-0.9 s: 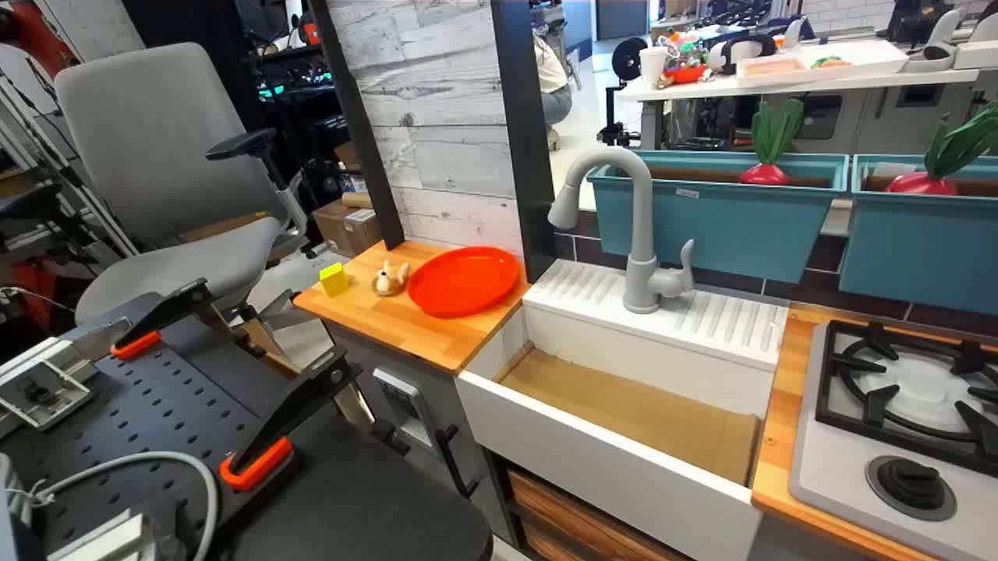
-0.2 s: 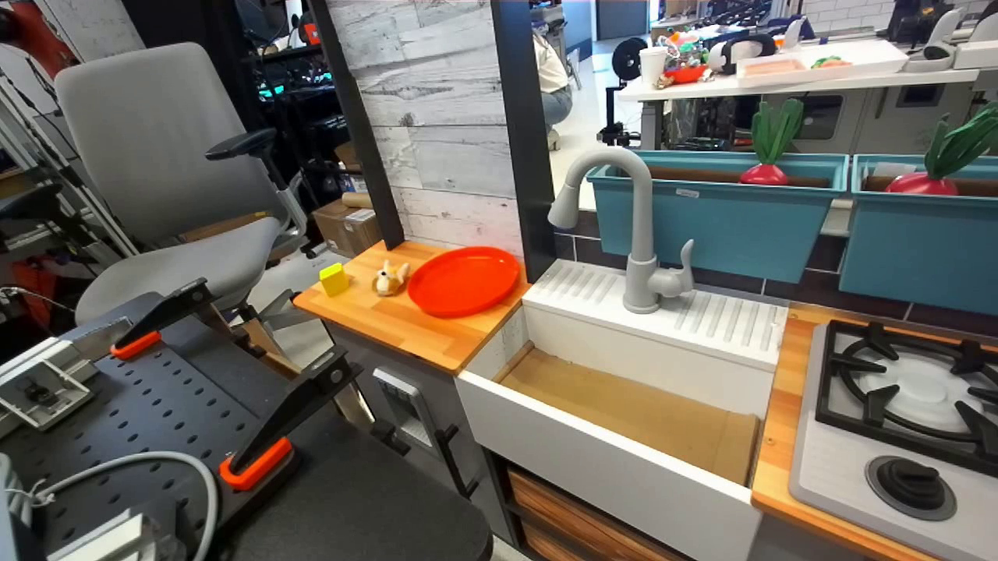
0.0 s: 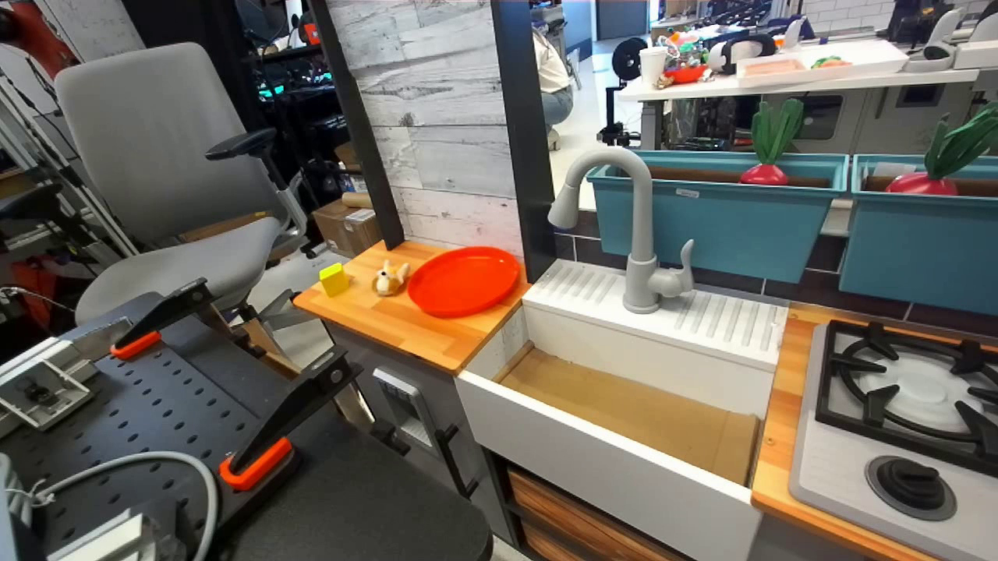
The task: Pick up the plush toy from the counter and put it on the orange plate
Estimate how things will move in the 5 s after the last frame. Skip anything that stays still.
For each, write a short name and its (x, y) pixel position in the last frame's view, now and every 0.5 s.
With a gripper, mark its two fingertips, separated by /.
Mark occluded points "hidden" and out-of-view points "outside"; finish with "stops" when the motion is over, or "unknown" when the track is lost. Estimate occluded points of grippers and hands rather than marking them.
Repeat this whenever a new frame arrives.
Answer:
small tan and white plush toy: (390, 279) (390, 279) (390, 279) (390, 279) (389, 279) (388, 278) (387, 277) (387, 270) (403, 237) (432, 244) (451, 266)
gripper: outside outside outside/(227, 25) (355, 151)/(301, 161) (383, 228)/(335, 227) (398, 268)/(353, 264) (396, 284)/(375, 282) (391, 279)/(384, 279) (405, 244)/(398, 244) (445, 242)/(437, 242) (455, 276)/(448, 275)

